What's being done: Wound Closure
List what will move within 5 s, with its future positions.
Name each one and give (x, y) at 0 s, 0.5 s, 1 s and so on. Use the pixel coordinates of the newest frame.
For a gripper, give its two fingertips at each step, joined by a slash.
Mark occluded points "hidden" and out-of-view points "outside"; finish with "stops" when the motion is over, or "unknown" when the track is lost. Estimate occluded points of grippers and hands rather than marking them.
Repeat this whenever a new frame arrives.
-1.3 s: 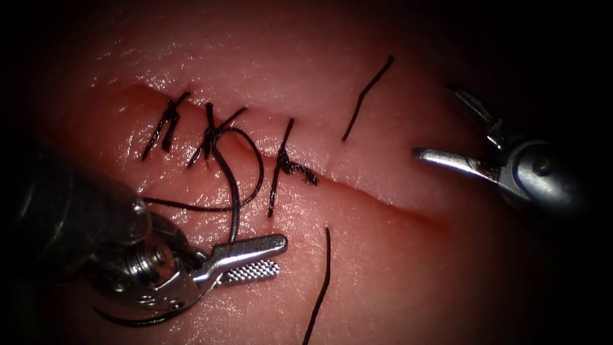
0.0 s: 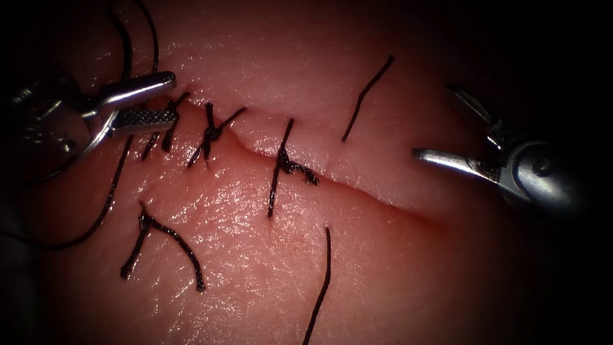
curved needle with black thread: (84, 151) (93, 150) (103, 151) (94, 135) (77, 110) hidden hidden hidden hidden hidden hidden
left gripper: (174, 80)/(175, 118) (211, 86)/(188, 149) (239, 86)/(189, 176) (202, 61)/(125, 172) (163, 47)/(75, 158) (198, 49)/(131, 145) (233, 52)/(187, 133) (266, 66)/(236, 137) (286, 120)/(257, 206) (306, 175)/(279, 275) (334, 231)/(308, 333)
right gripper: (448, 85)/(413, 153) (446, 87)/(410, 155) (443, 89)/(408, 157) (441, 90)/(405, 158) (440, 90)/(403, 158) (439, 91)/(402, 159) (438, 91)/(402, 160) (438, 90)/(402, 159) (440, 81)/(403, 151) (441, 71)/(405, 143) (440, 66)/(404, 140)

